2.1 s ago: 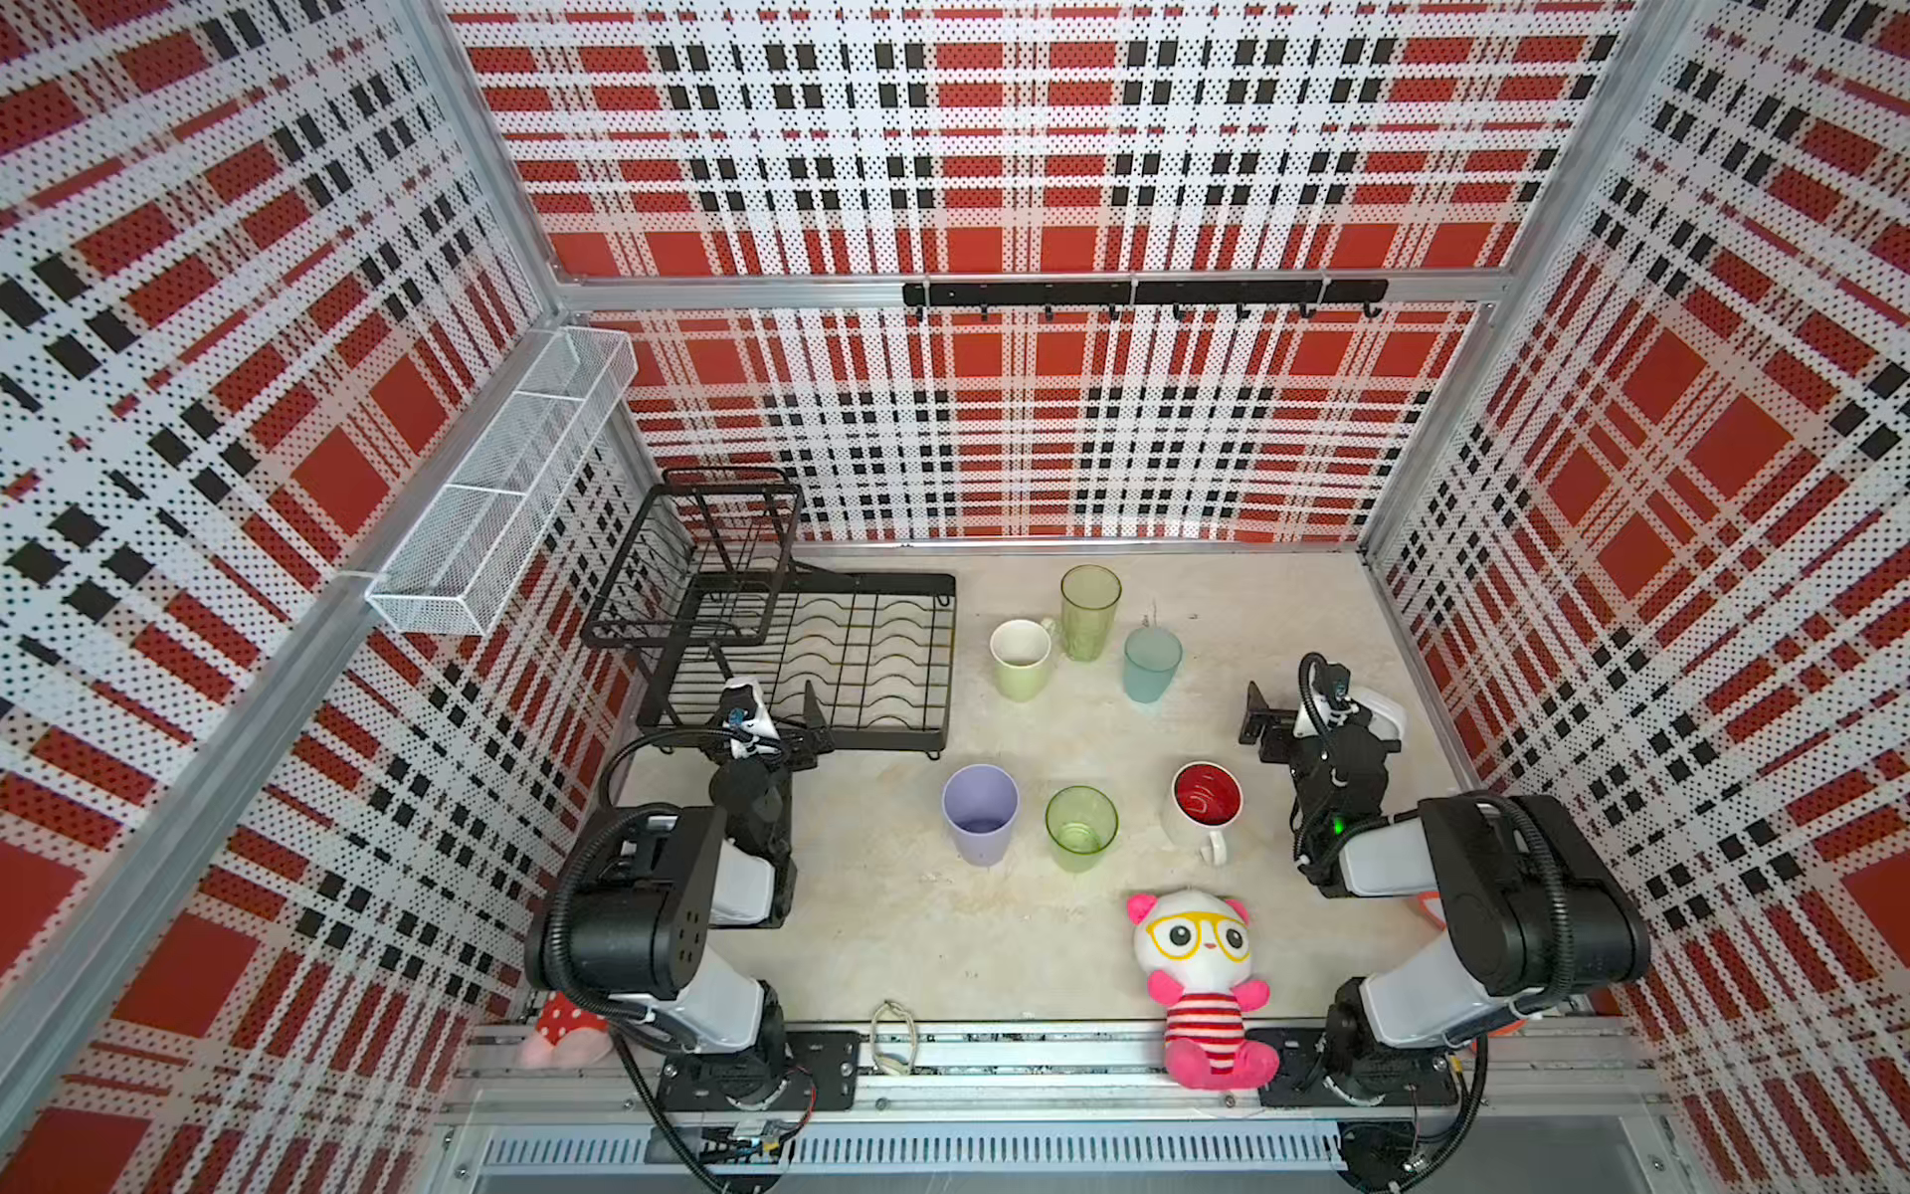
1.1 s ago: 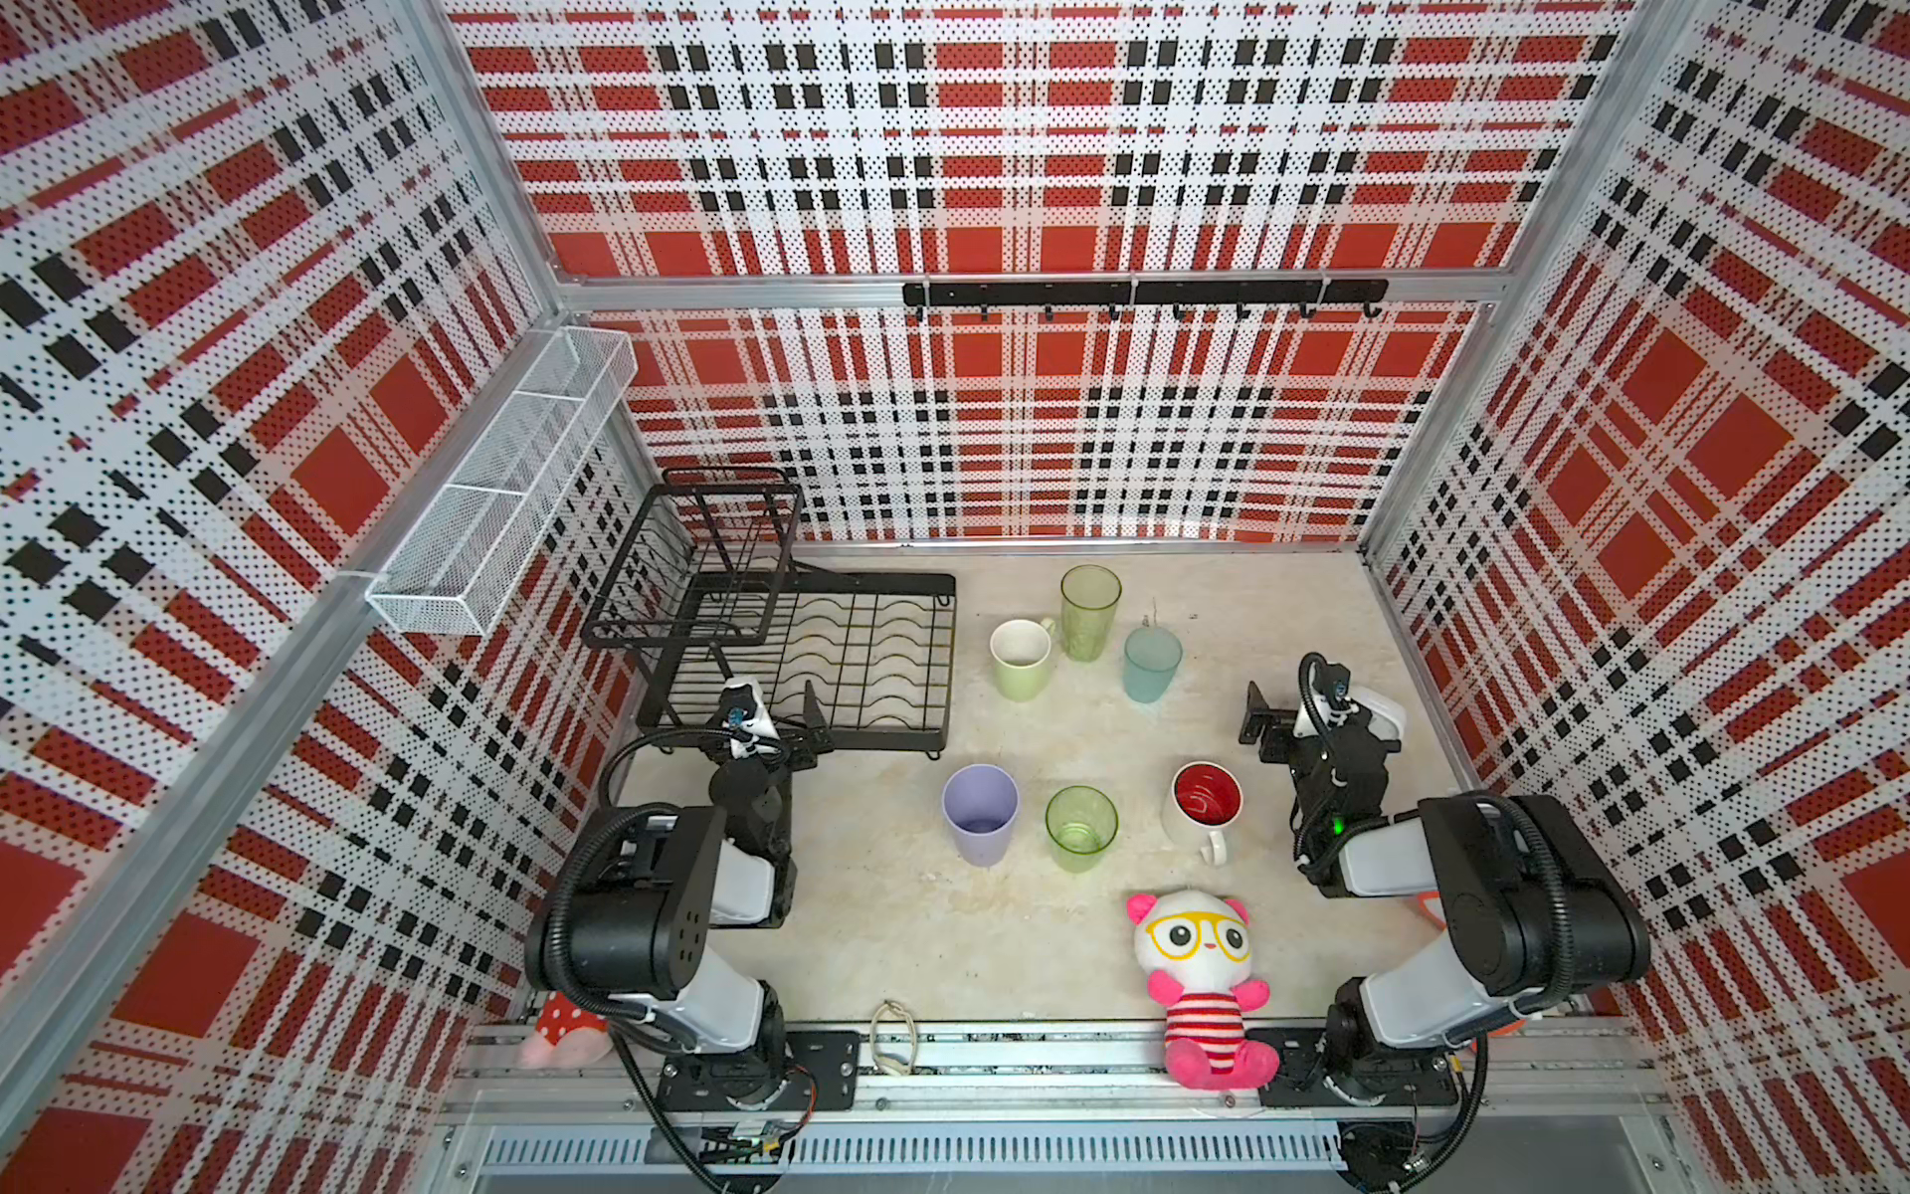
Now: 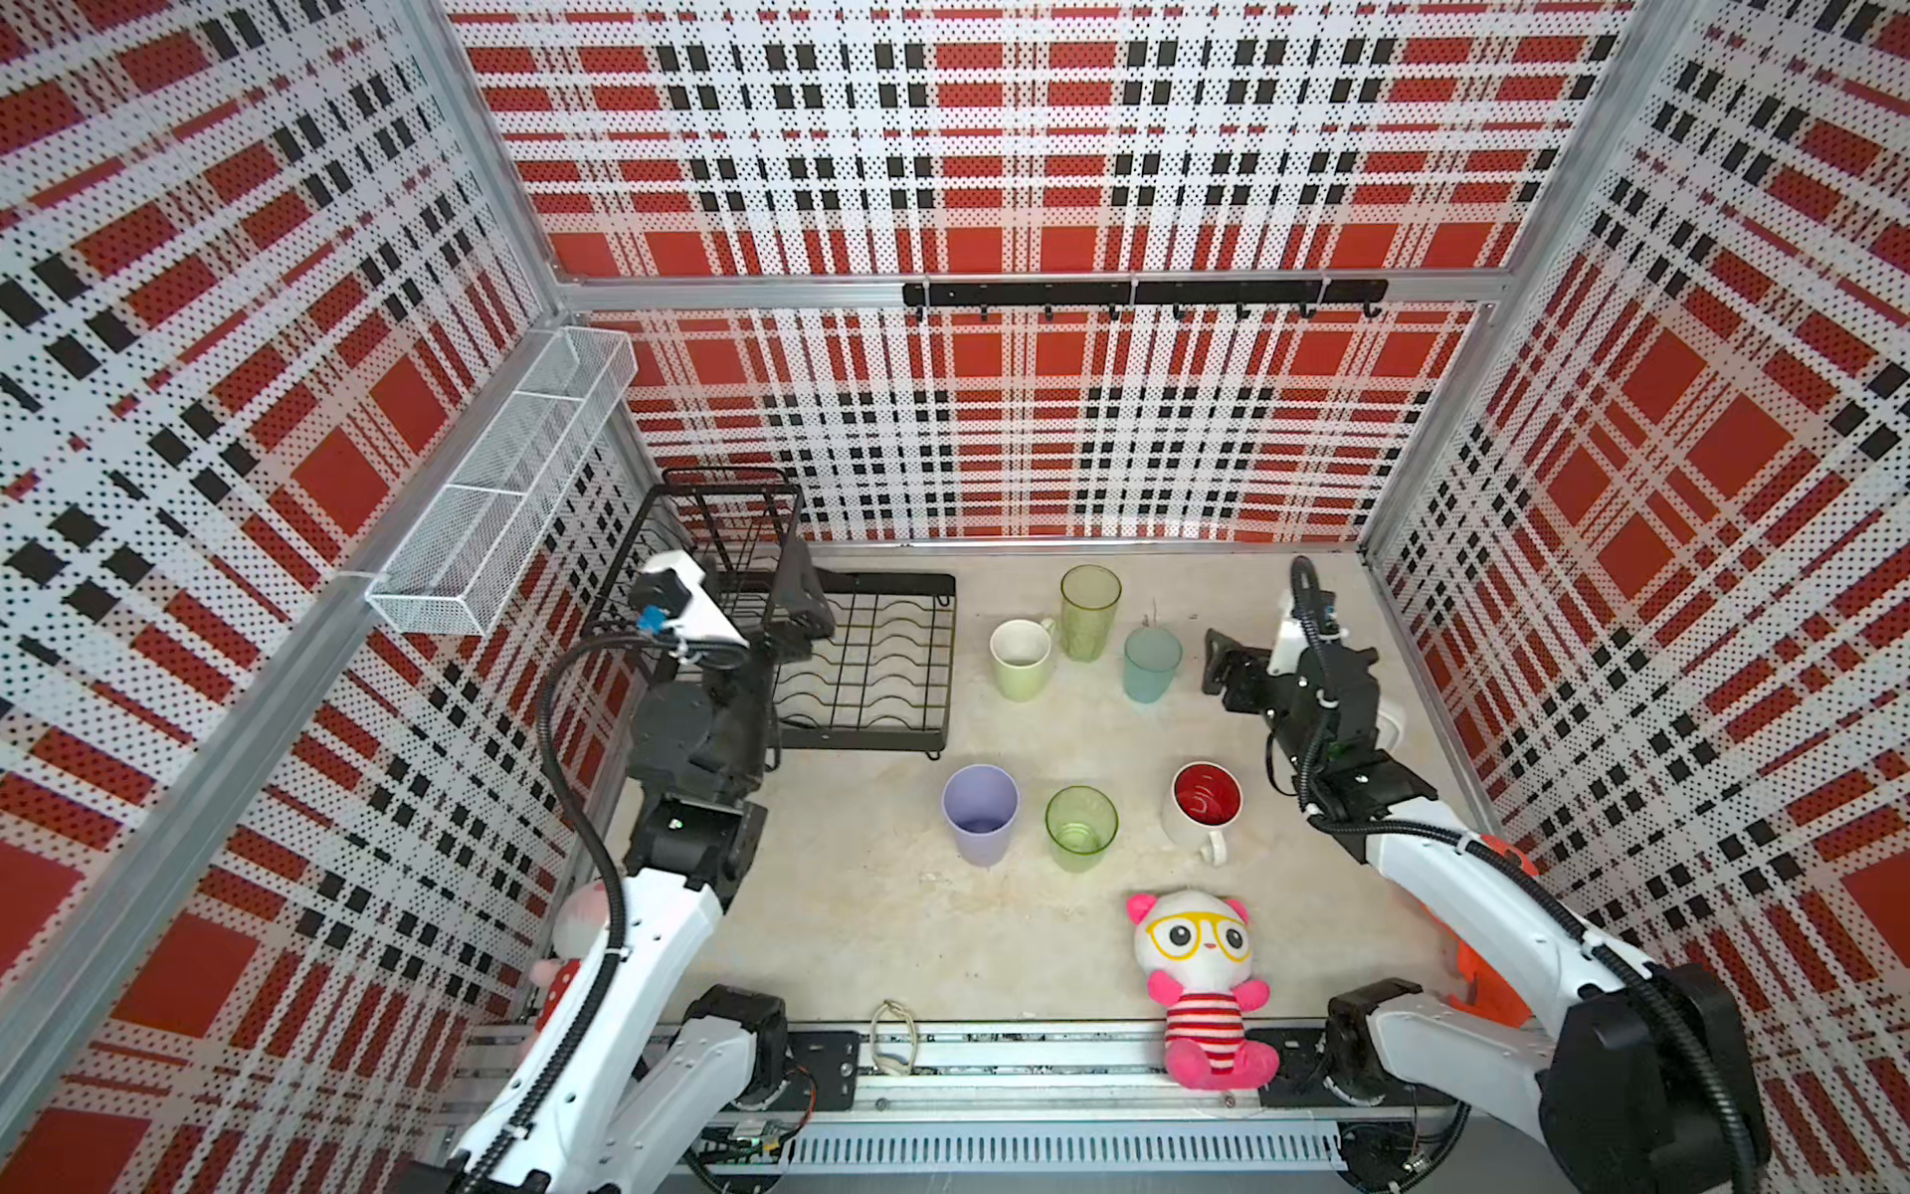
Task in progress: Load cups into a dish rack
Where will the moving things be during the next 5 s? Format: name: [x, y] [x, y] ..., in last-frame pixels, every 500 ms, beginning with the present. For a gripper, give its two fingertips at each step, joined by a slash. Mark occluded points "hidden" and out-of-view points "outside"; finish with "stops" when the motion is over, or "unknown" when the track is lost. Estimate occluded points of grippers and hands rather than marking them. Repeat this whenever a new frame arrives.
light green mug: [1021, 657] [1021, 657] [1021, 657] [1021, 657] [1021, 657] [1021, 657] [1021, 657] [1021, 657] [1021, 648] [1030, 613] [1064, 568]
robot's left gripper: [712, 559]/[801, 542] [620, 589]/[690, 543] [793, 548]/[876, 538] [934, 582]/[1009, 589] [958, 593]/[1012, 595] [963, 606]/[1008, 609] [977, 638]/[1012, 641] [993, 634]/[1012, 636] [1001, 638]/[1004, 638] [995, 636]/[999, 636] [1023, 570]/[1026, 570]
robot's right gripper: [1207, 635]/[1273, 643] [1039, 696]/[1093, 680] [1028, 676]/[1098, 656] [1142, 632]/[1207, 645] [1116, 647]/[1169, 664] [1151, 666]/[1212, 682] [1154, 665]/[1215, 682] [1154, 671]/[1215, 688] [1153, 673]/[1214, 690] [1141, 670]/[1201, 689] [1143, 577]/[1159, 620]

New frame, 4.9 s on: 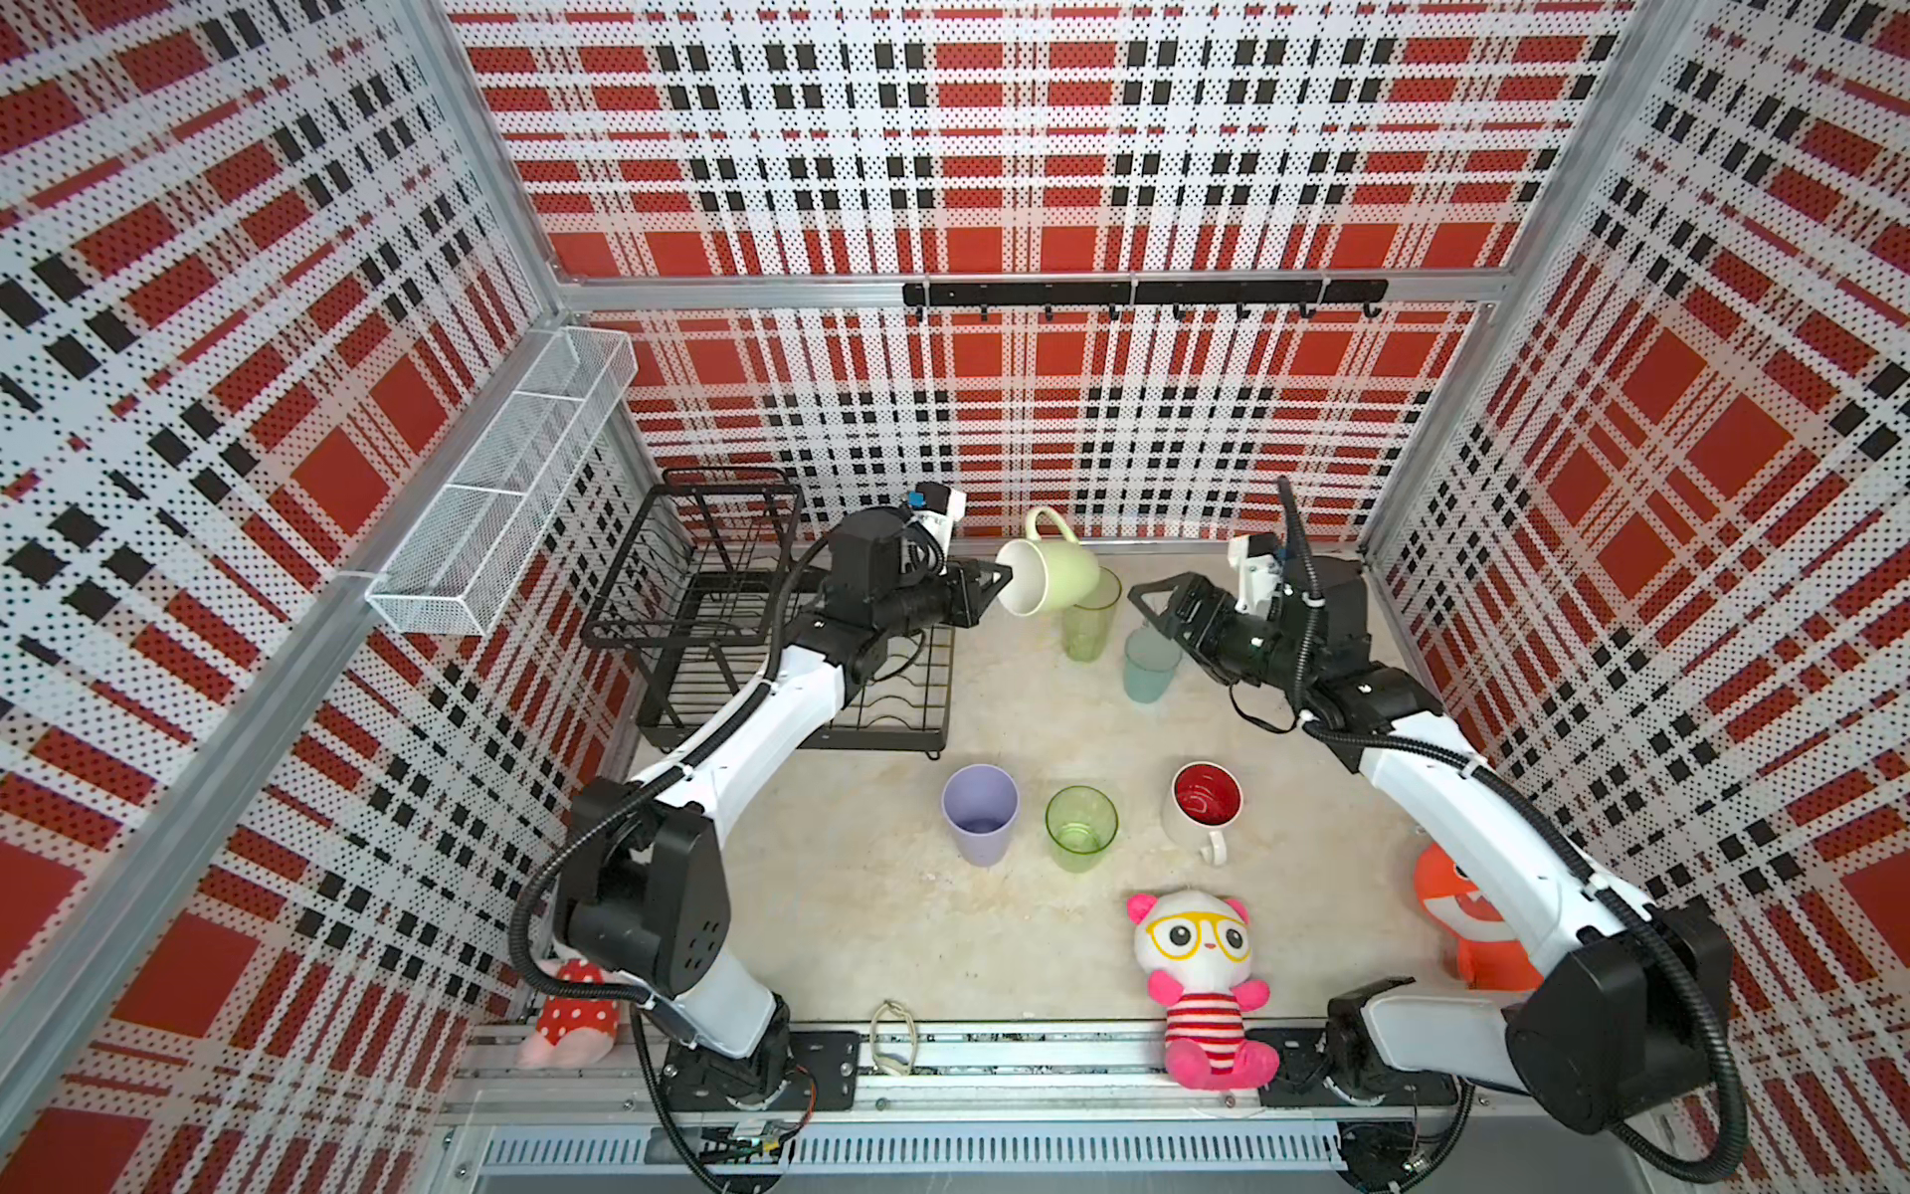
light green mug: [1047, 570] [1094, 573] [1115, 580] [1119, 581] [1119, 585] [1102, 597] [1076, 594] [986, 624] [916, 642] [895, 668] [897, 684]
robot's left gripper: [1009, 574]/[1013, 574] [1066, 579]/[1066, 579] [1094, 601]/[1093, 600] [1095, 596]/[1094, 596] [1095, 593]/[1094, 592] [1047, 574]/[1050, 571] [940, 555]/[962, 549] [845, 511]/[892, 505] [753, 511]/[812, 500] [725, 514]/[787, 501] [722, 514]/[785, 501]
robot's right gripper: [1134, 592]/[1173, 629] [1161, 552]/[1141, 578] [1133, 568]/[1110, 570] [1112, 573]/[1098, 573] [1110, 571]/[1105, 570] [1096, 577]/[1093, 587] [1075, 574]/[1083, 592] [969, 606]/[999, 617] [895, 631]/[935, 631] [868, 673]/[916, 655] [872, 691]/[921, 663]

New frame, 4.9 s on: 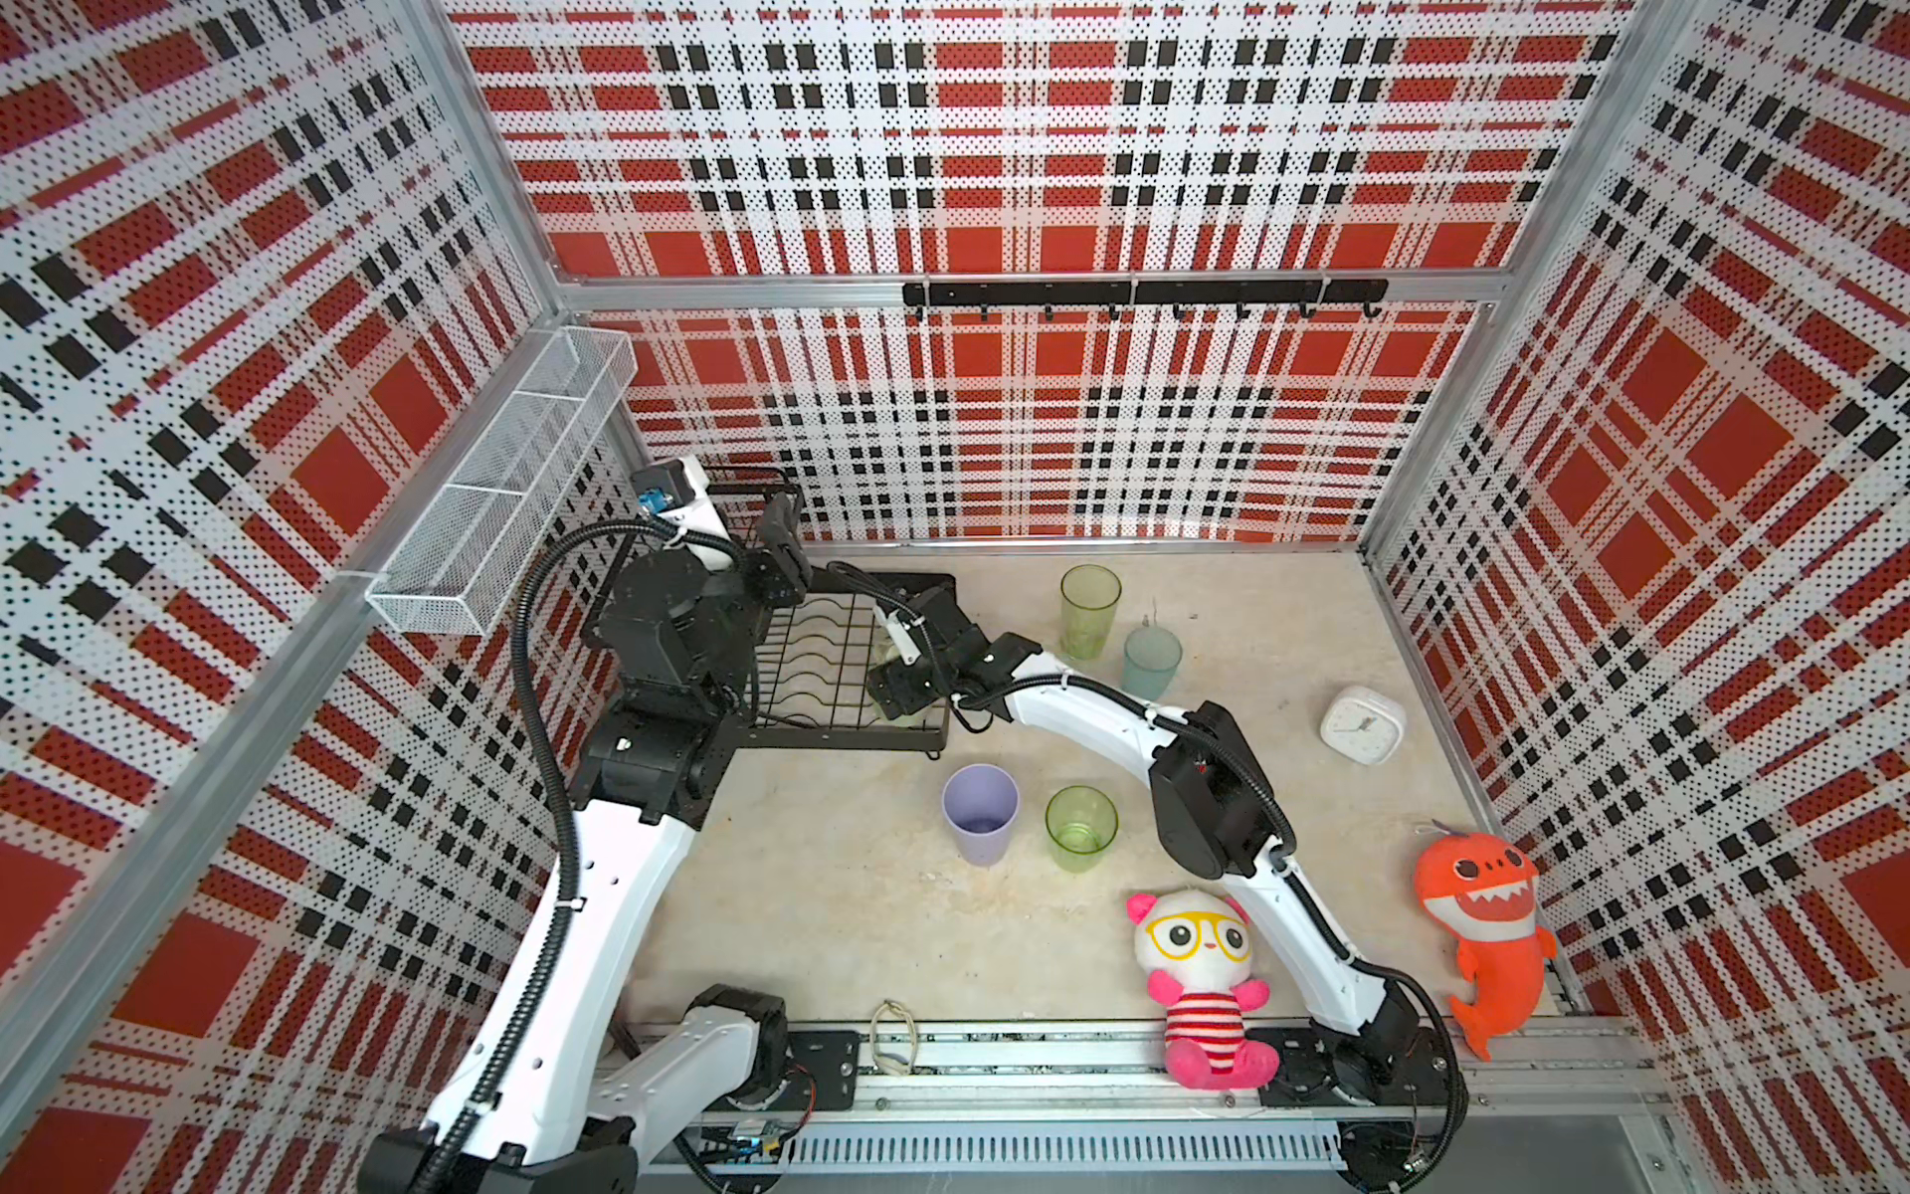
light green mug: [895, 684] [901, 688] [904, 690] [904, 690] [904, 690] [901, 690] [901, 690] [903, 688] [920, 687] [954, 691] [963, 693]
black wire dish rack: [776, 624] [776, 624] [776, 624] [776, 624] [776, 624] [776, 624] [776, 624] [778, 624] [795, 624] [828, 631] [838, 635]
robot's right gripper: [868, 688]/[917, 661] [881, 699]/[930, 669] [873, 693]/[929, 659] [894, 608]/[953, 590] [913, 622]/[961, 622] [924, 650]/[959, 652] [937, 659]/[958, 660] [947, 657]/[957, 657] [966, 652]/[970, 652] [1006, 658]/[1009, 658] [1012, 662]/[1029, 662]

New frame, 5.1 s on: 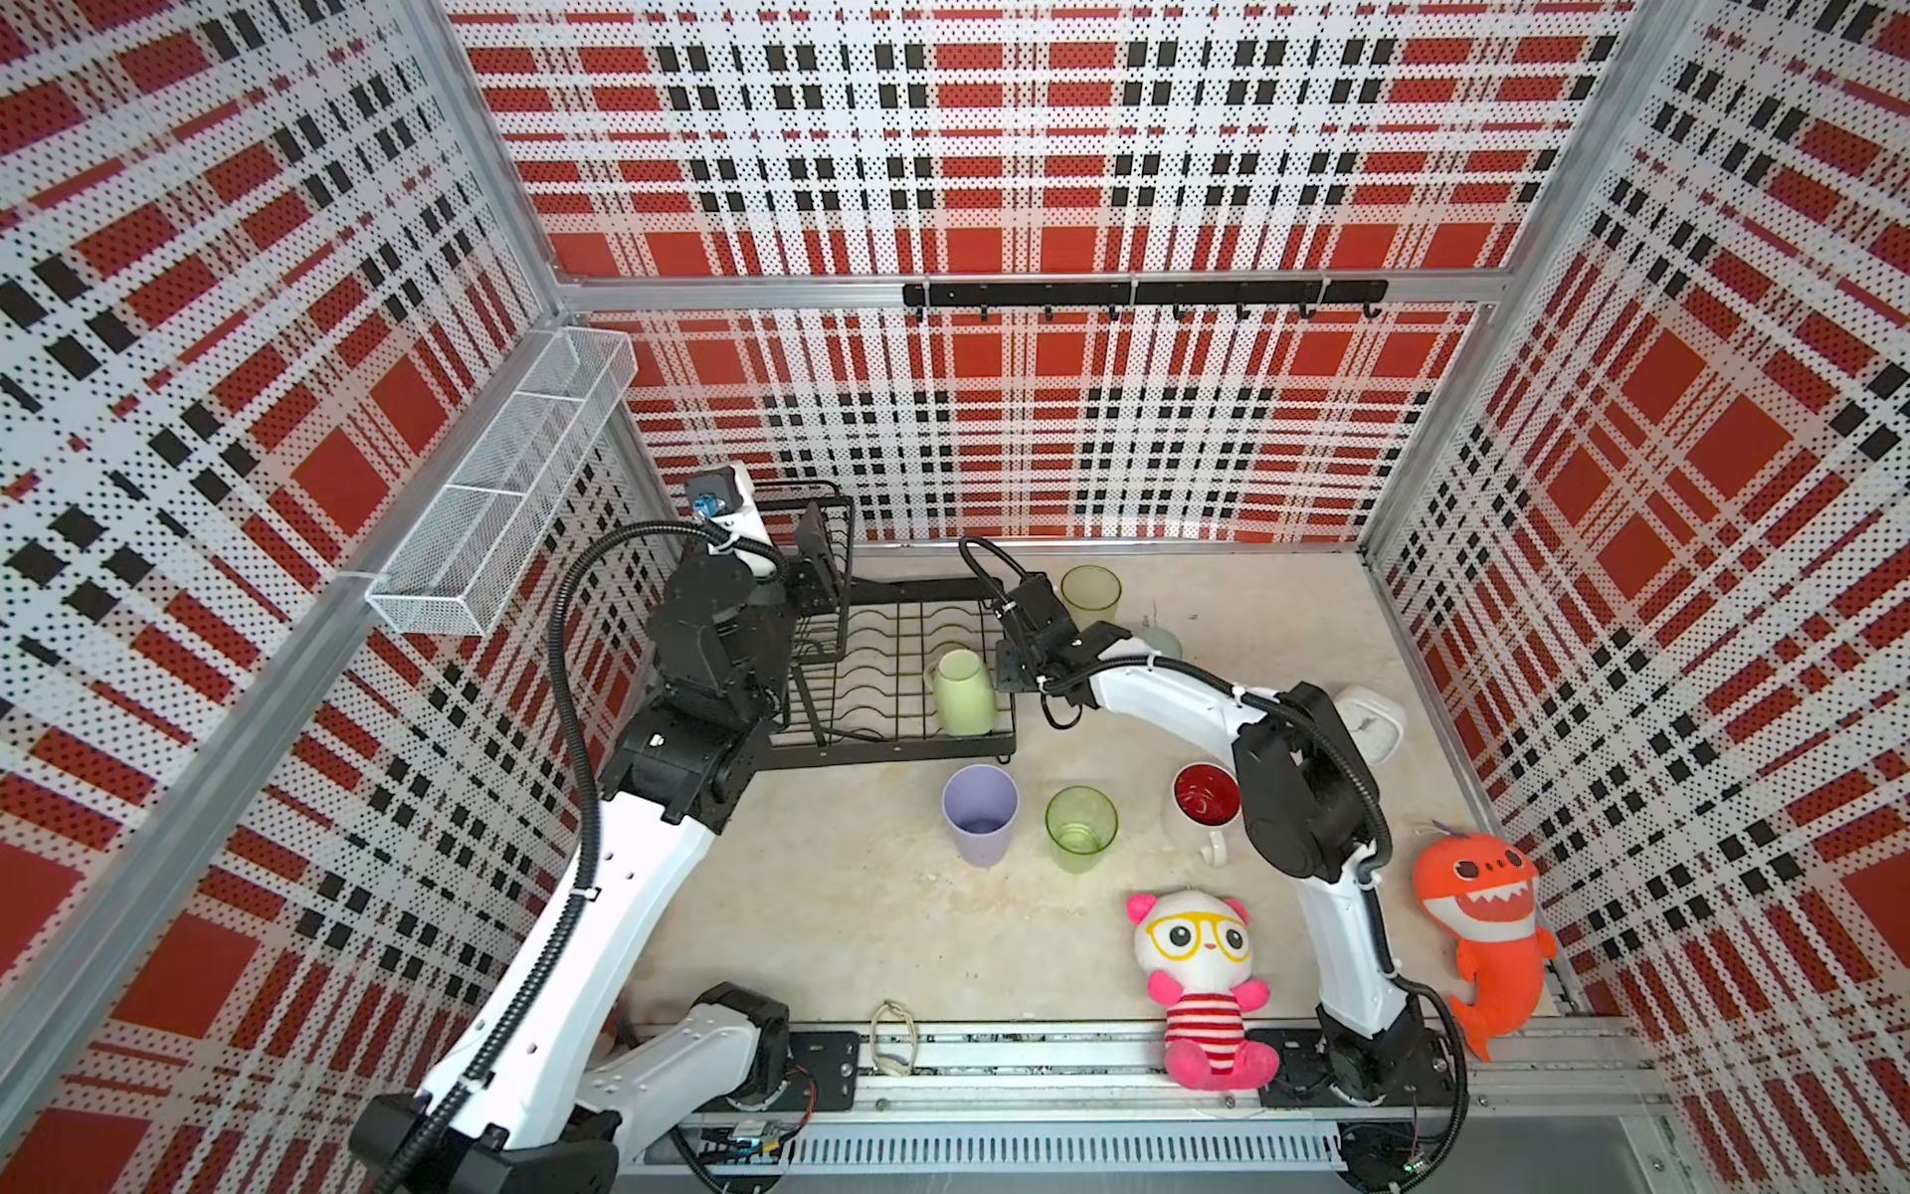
light green mug: [964, 693] [964, 693] [964, 693] [964, 693] [965, 685] [967, 667] [969, 648] [961, 666] [952, 686] stops
robot's left gripper: [753, 520]/[818, 511] [756, 518]/[822, 509] [745, 518]/[822, 507] [728, 521]/[827, 506] [728, 523]/[828, 508] [732, 522]/[829, 508] [732, 524]/[830, 510] [735, 528]/[832, 514] [737, 528]/[833, 514] [765, 541]/[853, 529] [722, 546]/[804, 525]
robot's right gripper: [1013, 660]/[1032, 660] [960, 637]/[1024, 619] [924, 659]/[985, 631] [927, 687]/[981, 659] [935, 684]/[980, 662] [940, 666]/[985, 648] [944, 625]/[987, 609] [934, 588]/[982, 570] [936, 654]/[982, 624] [932, 659]/[979, 621] [944, 694]/[984, 645]

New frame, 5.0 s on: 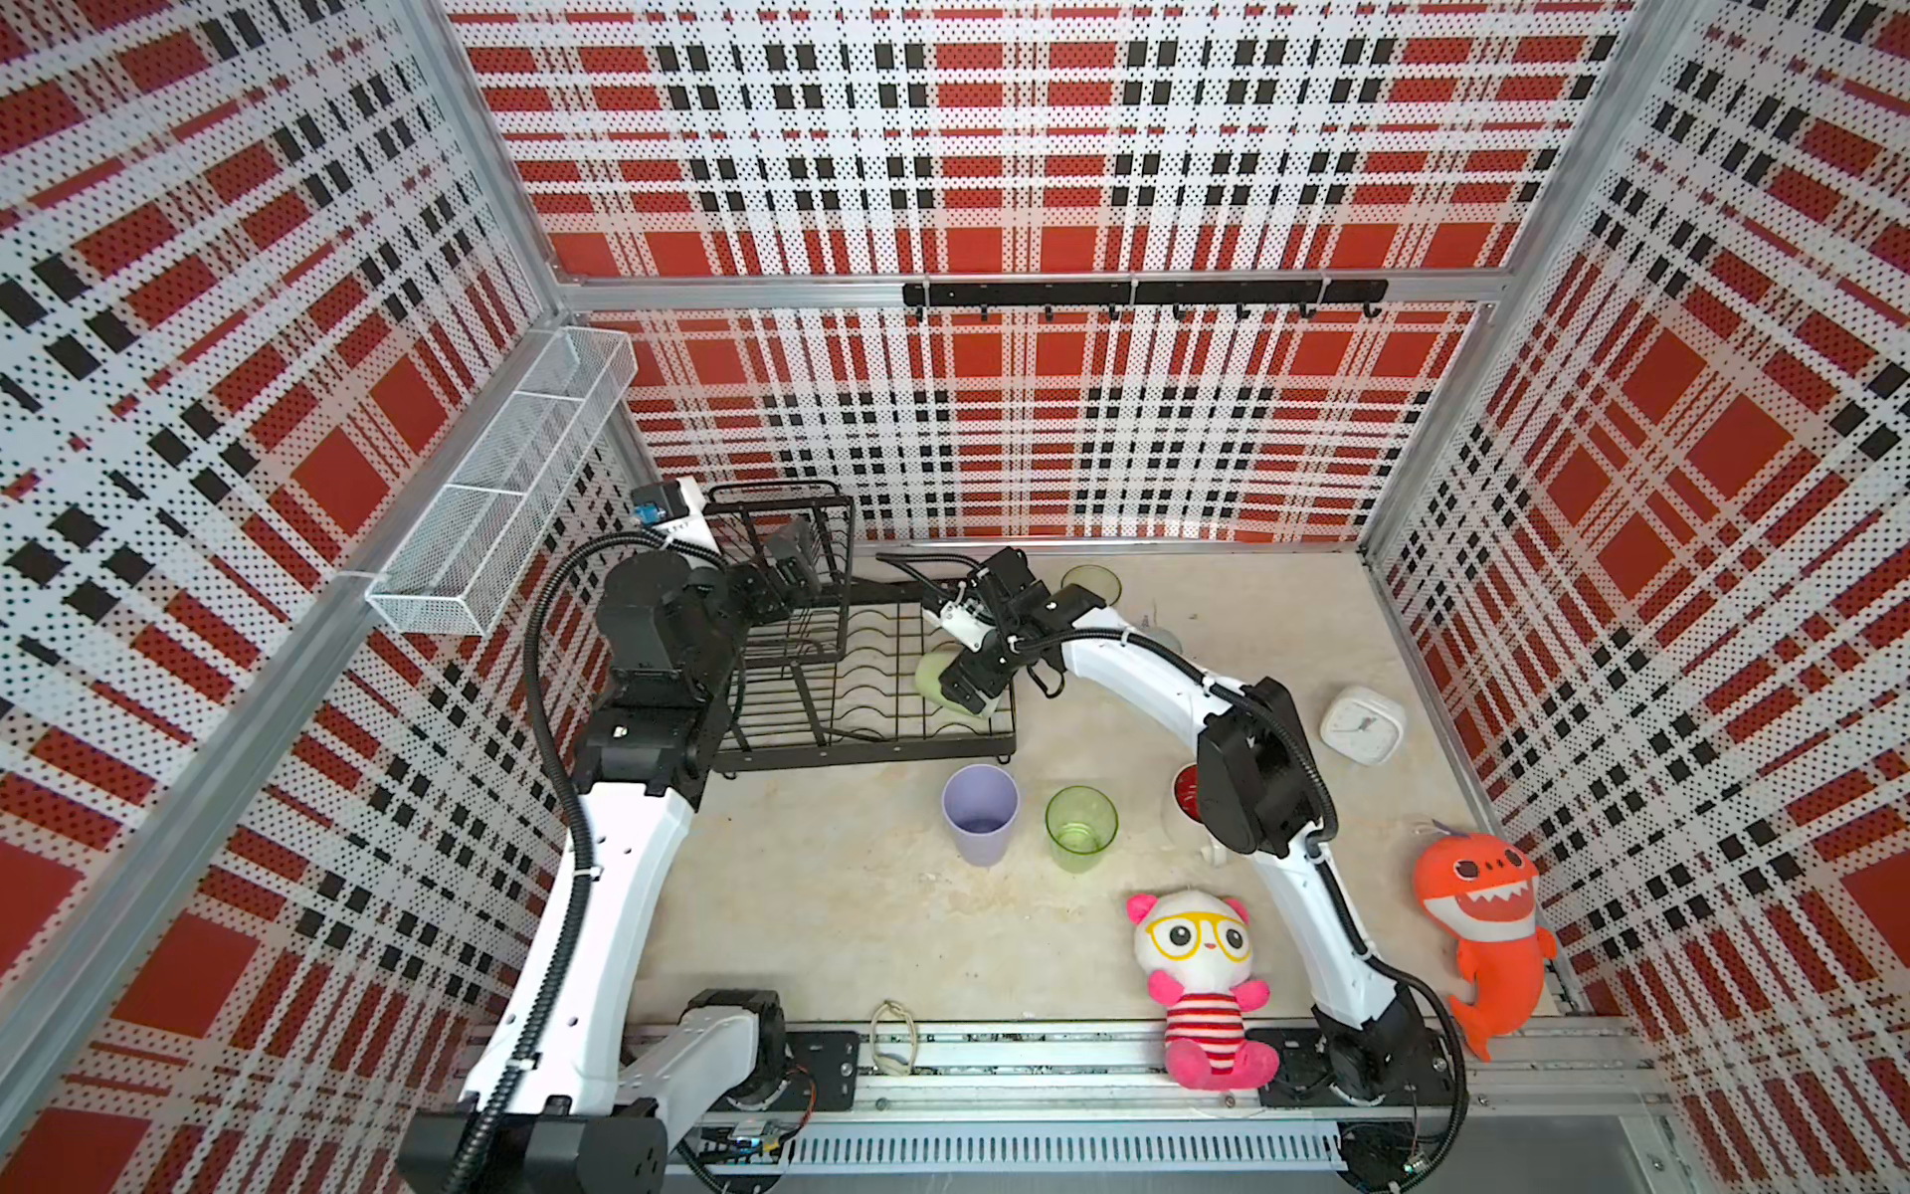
light green mug: [949, 684] [949, 678] [951, 675] [965, 636] [985, 632] [988, 630] [980, 622] [974, 634] [959, 648] hidden hidden
robot's left gripper: [722, 546]/[804, 525] [716, 547]/[798, 527] [722, 547]/[803, 528] [785, 536]/[855, 523] [881, 578]/[940, 562] [923, 602]/[977, 596] [961, 611]/[1005, 607] [955, 619]/[994, 611] [925, 637]/[971, 621] [911, 656]/[972, 650] [908, 671]/[970, 665]
robot's right gripper: [944, 694]/[984, 645] [952, 717]/[983, 666] [953, 715]/[982, 667] [956, 676]/[994, 627] [969, 667]/[1009, 613] [962, 662]/[1001, 600] [949, 652]/[988, 587] [942, 659]/[981, 594] [941, 679]/[984, 605] [1021, 668]/[1072, 596] [1048, 673]/[1100, 604]

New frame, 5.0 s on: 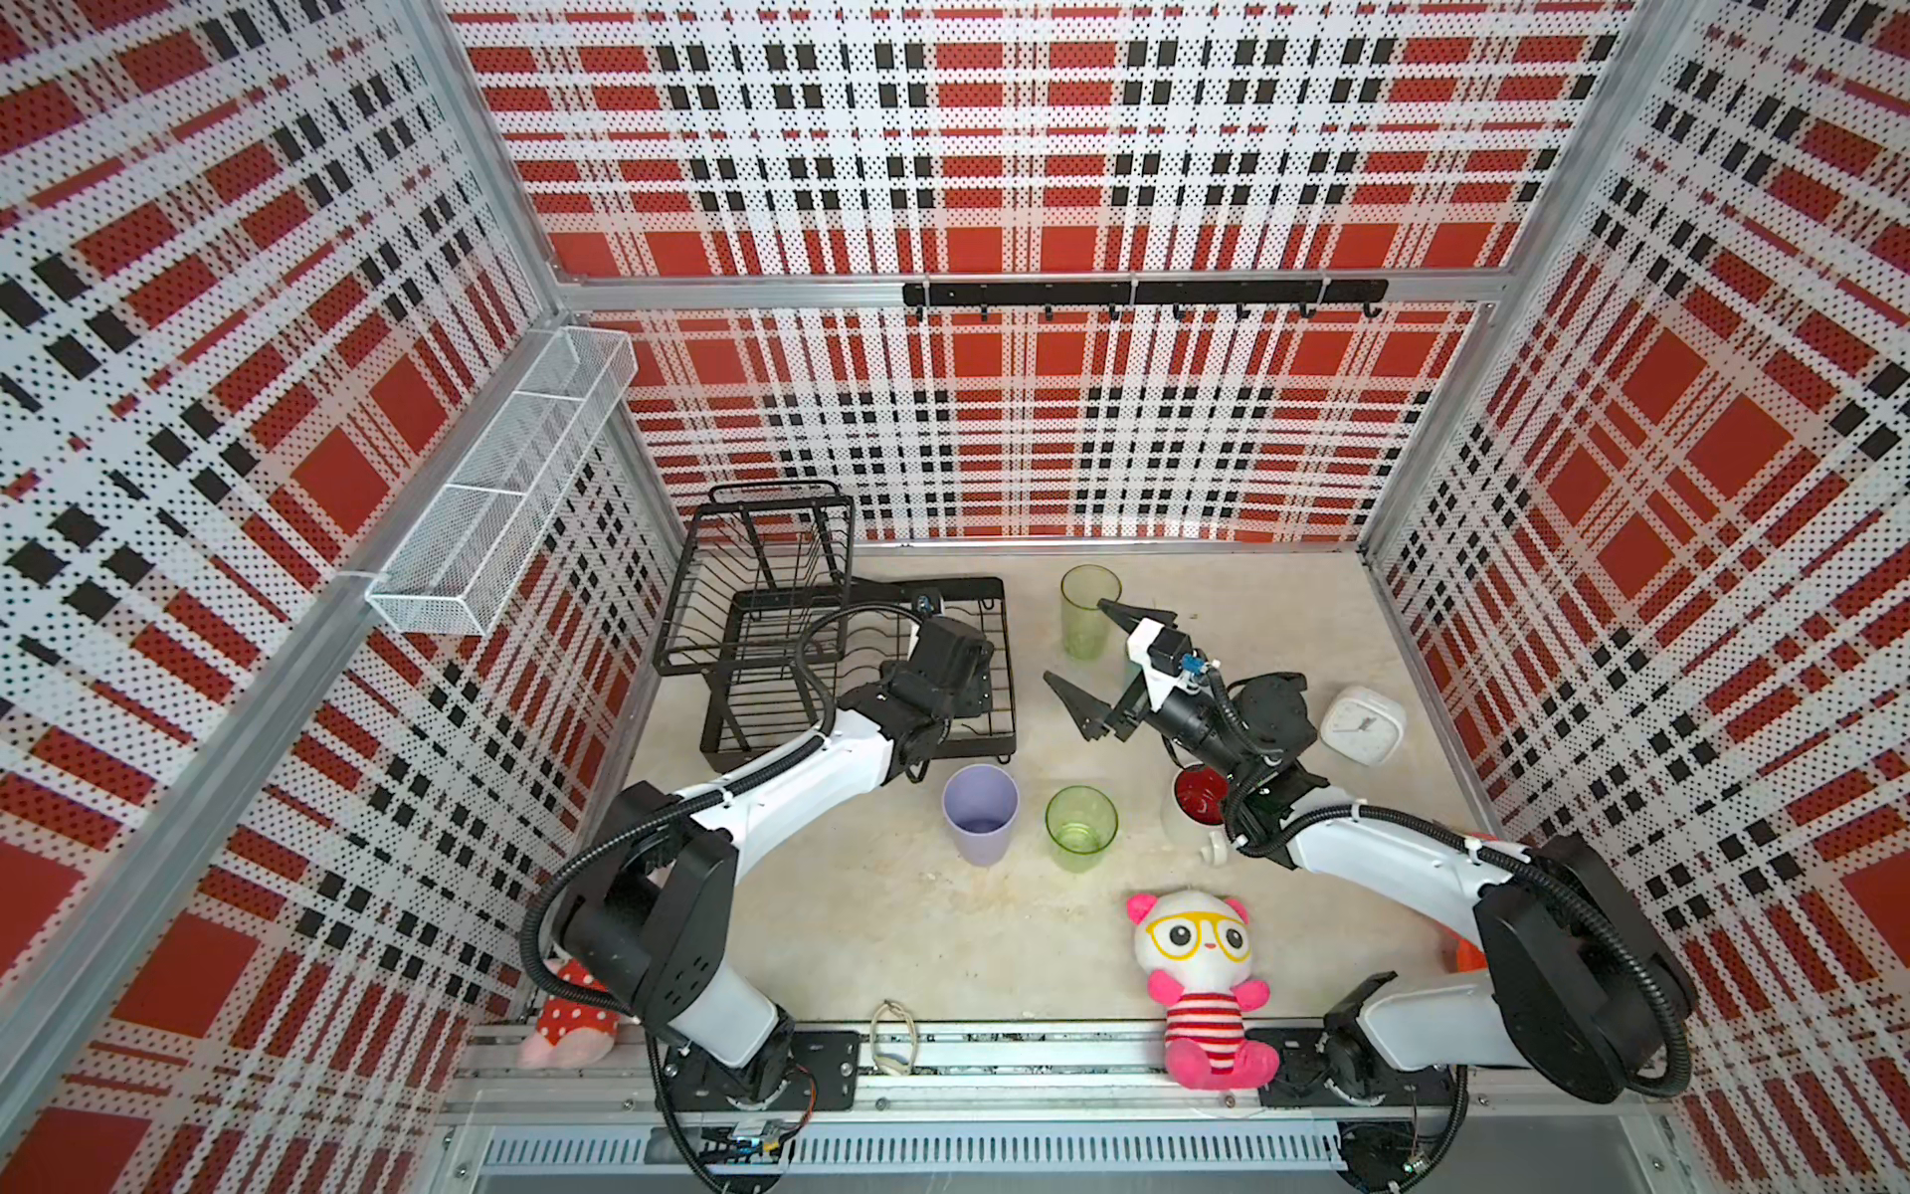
purple cup: [979, 812] [979, 812] [979, 812] [979, 812] [979, 812] [979, 812] [979, 812] [981, 801] [1008, 743] [1031, 693] [1049, 650]
robot's left gripper: [911, 673]/[973, 667] [886, 693]/[945, 686] [881, 695]/[939, 687] [875, 693]/[945, 684] [891, 651]/[966, 643] [891, 604]/[971, 593] [824, 548]/[908, 524] [792, 549]/[875, 522] [807, 541]/[888, 516] [874, 530]/[943, 503] [936, 539]/[975, 507]
robot's right gripper: [1048, 673]/[1100, 604] [1045, 683]/[1095, 614] [1041, 678]/[1089, 609] [1040, 667]/[1090, 604] [1041, 660]/[1090, 622] [974, 797]/[1013, 776] [983, 785]/[1005, 778] [997, 790]/[1006, 787] [1020, 772]/[1025, 770] [1090, 641]/[1095, 638] [1140, 609]/[1146, 606]

